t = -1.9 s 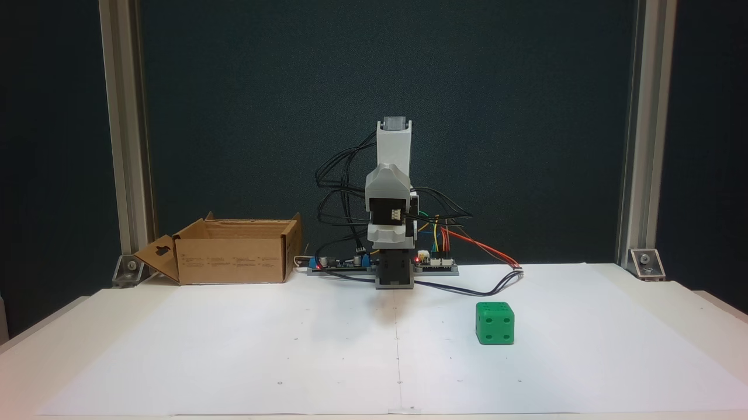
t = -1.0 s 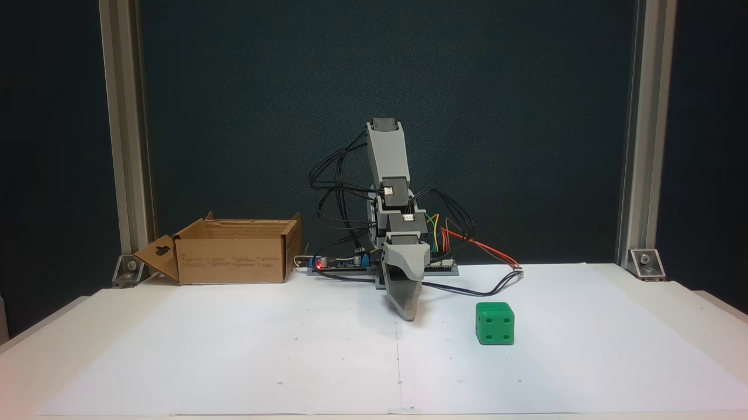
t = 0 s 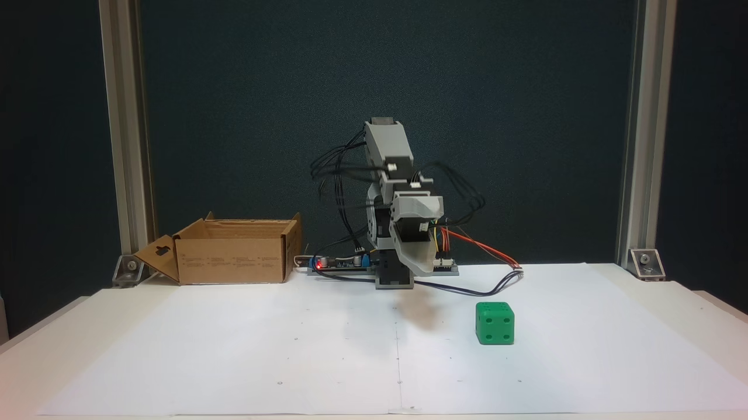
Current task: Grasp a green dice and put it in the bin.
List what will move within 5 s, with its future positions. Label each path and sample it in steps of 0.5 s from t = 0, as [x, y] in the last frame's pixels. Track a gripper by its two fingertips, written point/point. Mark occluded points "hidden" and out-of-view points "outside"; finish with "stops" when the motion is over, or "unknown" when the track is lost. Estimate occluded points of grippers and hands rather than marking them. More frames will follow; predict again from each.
gripper: [444, 214]/[437, 257] [453, 216]/[441, 241] [447, 229]/[438, 231] [472, 225]/[464, 224] [475, 230]/[474, 228] [500, 247]/[493, 243] [502, 256]/[494, 249] [507, 263]/[498, 254] [515, 287]/[503, 275] [518, 314]/[506, 299] [511, 337]/[501, 317]

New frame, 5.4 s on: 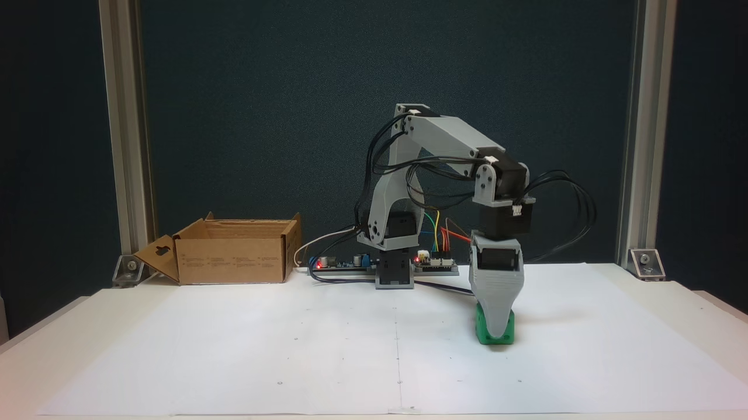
green dice: [494, 323] [494, 323] [494, 323] [494, 323] [494, 323] [493, 322] [492, 320] [478, 266] [378, 186] [282, 179] [252, 203]
gripper: [503, 344]/[494, 322] [501, 349]/[494, 326] [501, 353]/[494, 331] [498, 354]/[492, 331] [497, 353]/[490, 331] [496, 353]/[490, 330] [493, 345]/[490, 333] [485, 296]/[482, 286] [410, 201]/[416, 203] [243, 180]/[261, 184] [247, 211]/[263, 211]

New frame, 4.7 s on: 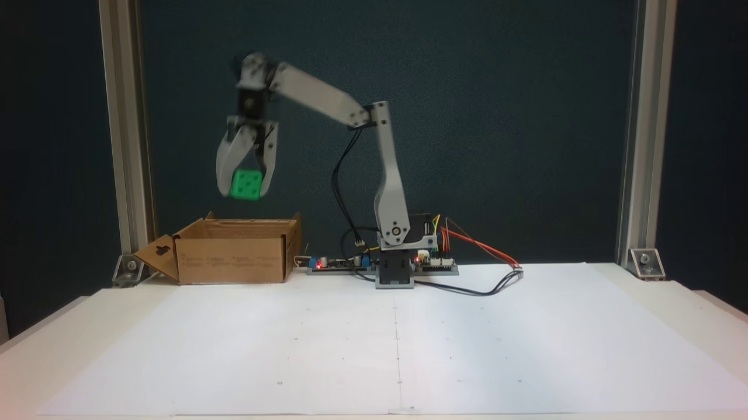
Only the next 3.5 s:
green dice: [245, 184] [257, 215] [242, 218] hidden hidden hidden hidden hidden
gripper: [229, 195]/[249, 196] [248, 224]/[265, 223] [231, 227]/[249, 226] [196, 218]/[232, 223] [200, 97]/[236, 131] [402, 254]/[400, 259] [411, 243]/[408, 273] [404, 208]/[404, 256]

